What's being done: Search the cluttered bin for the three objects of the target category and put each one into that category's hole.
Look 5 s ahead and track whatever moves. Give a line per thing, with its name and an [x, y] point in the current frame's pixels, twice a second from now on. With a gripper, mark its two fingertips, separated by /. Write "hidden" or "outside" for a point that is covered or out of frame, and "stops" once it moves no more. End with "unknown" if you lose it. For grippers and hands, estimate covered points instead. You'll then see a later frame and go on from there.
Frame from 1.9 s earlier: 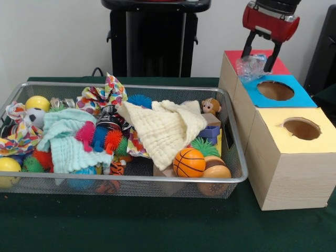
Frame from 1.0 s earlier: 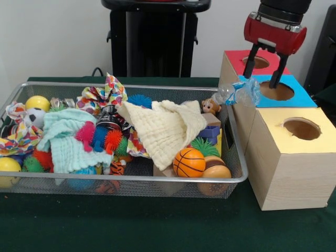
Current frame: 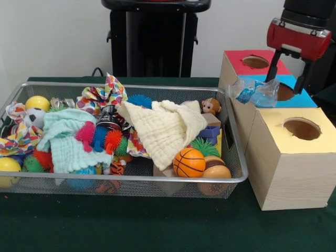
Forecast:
crushed clear plastic bottle: [255, 92] [268, 90] [276, 88] hidden hidden hidden hidden hidden hidden hidden hidden
gripper: [291, 90]/[270, 83] [301, 93]/[280, 86] [314, 95]/[294, 89] [317, 97]/[298, 91] [311, 88]/[292, 80] [281, 66]/[263, 57] [219, 77]/[202, 66] [178, 86]/[163, 75] [168, 85]/[154, 74] [152, 86]/[140, 75] [138, 85]/[126, 74]

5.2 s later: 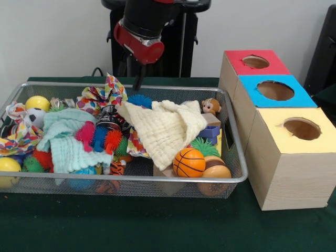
crumpled polka-dot paper: [103, 96] [103, 96] [102, 99] [102, 105] [109, 107] [117, 103] [116, 96] [116, 98] stops
crushed black can: [109, 119] [109, 119] [110, 122] [109, 128] [111, 127] [113, 129] stops
yellow plush animal: hidden hidden hidden [101, 97] [101, 98] [100, 101] [100, 106] stops
gripper: [132, 85]/[121, 75] [111, 91]/[100, 80] [105, 104]/[93, 95] [105, 119]/[93, 110] [106, 121]/[106, 121] [123, 115]/[123, 115] [139, 91]/[139, 91] [150, 90]/[150, 90] [163, 95]/[160, 93] [151, 96]/[136, 85] [133, 99]/[119, 87]

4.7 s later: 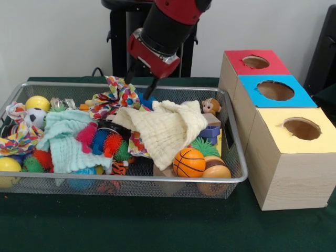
crumpled polka-dot paper: [116, 98] [114, 99] [106, 98] [101, 98] [110, 98] [132, 98] [154, 98] [175, 100] [196, 104] [201, 104] [196, 102]
cream cloth: [164, 130] [164, 130] [164, 130] [164, 130] [164, 130] [165, 130] [167, 130] [173, 129] [188, 122] [193, 121] [204, 135]
polka-dot paper sheet: [145, 135] [145, 135] [145, 135] [145, 135] [145, 135] [146, 135] [148, 134] [153, 130] [172, 122] [178, 120] [184, 124]
gripper: [140, 95]/[126, 83] [125, 104]/[112, 92] [111, 108]/[100, 96] [103, 104]/[103, 104] [109, 104]/[109, 104] [132, 103]/[132, 103] [153, 107]/[153, 107] [172, 110]/[172, 110] [194, 113]/[194, 113] [199, 114]/[197, 114] [209, 118]/[195, 108]

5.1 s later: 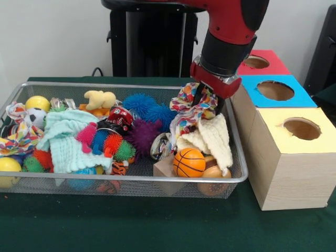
crumpled polka-dot paper: [194, 101] [193, 93] [200, 91] [203, 90] stops
cream cloth: [207, 139] [206, 137] [201, 135] stops
polka-dot paper sheet: [185, 125] [176, 128] [160, 128] [153, 128] stops
crushed red can: [120, 117] [120, 117] [120, 117] [120, 117] [120, 117] [120, 116] [120, 115] [115, 113] [112, 122] [115, 120] [118, 121]
crushed black can: [111, 131] [111, 131] [111, 131] [111, 131] [111, 131] [111, 131] [111, 131] [108, 131] [103, 134] [106, 154] [107, 157]
yellow plush animal: [100, 100] [100, 100] [100, 100] [100, 100] [100, 100] [99, 100] [96, 101] [93, 105] [91, 108] stops
blue spiky toy: [149, 111] [149, 111] [147, 110] [146, 110] [146, 110] [143, 110] [138, 109] [134, 110] [132, 110] [134, 111] [135, 111]
gripper: [209, 117]/[195, 108] [209, 99]/[195, 89] [201, 79]/[187, 69] [188, 78]/[175, 67] [163, 84]/[151, 72] [142, 101]/[131, 89] [130, 115]/[120, 103] [121, 127]/[111, 116] [120, 123]/[107, 112] [90, 101]/[76, 88] [78, 102]/[65, 89]

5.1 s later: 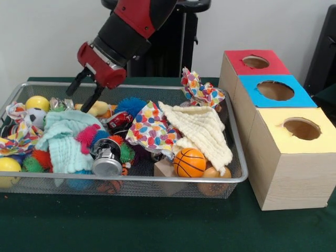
cream cloth: [199, 134] [199, 134] [199, 134] [200, 134] [203, 133] [206, 133] [205, 133] [204, 132] stops
polka-dot paper sheet: [152, 130] [152, 130] [152, 130] [155, 130] [158, 127] [163, 122] [164, 120] [158, 122] [154, 124] stops
crushed red can: [119, 121] [119, 121] [121, 124] [129, 131] hidden hidden [163, 97] [154, 98] [152, 94] [154, 96] hidden
yellow plush animal: [92, 109] [92, 109] [92, 108] [92, 101] [92, 109] stops
blue spiky toy: [134, 111] [134, 111] [134, 112] [135, 113] [137, 112] [140, 110] [143, 108] [141, 109] [140, 109] [140, 109] [136, 109]
gripper: [79, 106]/[67, 93] [98, 114]/[89, 102] [116, 130]/[107, 119] [129, 145]/[119, 135] [138, 142]/[130, 133] [152, 129]/[144, 120] [164, 110]/[153, 100] [148, 114]/[138, 104] [149, 105]/[139, 94] [144, 105]/[135, 94] [133, 113]/[124, 102]

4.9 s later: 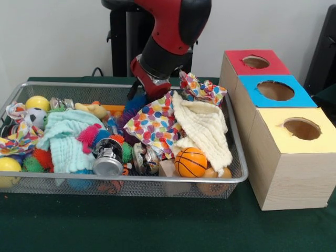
crushed red can: hidden [149, 101] [148, 102] [146, 104] [141, 108] [137, 110] stops
crushed black can: [108, 157] [107, 157] [106, 157] [105, 157] [119, 159] [129, 162] stops
multicolored spiky caterpillar toy: [105, 143] [104, 142] [102, 141] [100, 141] [98, 144] [99, 146] [99, 146] [96, 146] [92, 146] [95, 146] [96, 146]
mint green cloth: [70, 143] [68, 143] [67, 143] [63, 143] [62, 146] [62, 147] [63, 148] [60, 148] stops
yellow plush animal: [92, 111] [89, 110] [86, 110] [82, 110] [76, 111] [75, 112] [76, 113] [76, 113] [75, 114] [78, 115] [80, 115]
blue spiky toy: [139, 109] [128, 111] [122, 112] [119, 115] [115, 119] [114, 121] [115, 122] [113, 122] [111, 122] [113, 121] [114, 121]
gripper: [137, 110]/[128, 99] [118, 122]/[110, 110] [108, 122]/[100, 110] [106, 122]/[98, 110] [96, 128]/[86, 118] [98, 134]/[87, 124] [102, 136]/[90, 127] [95, 139]/[83, 129] [88, 139]/[76, 128] [80, 131]/[80, 131] [80, 130]/[80, 130]

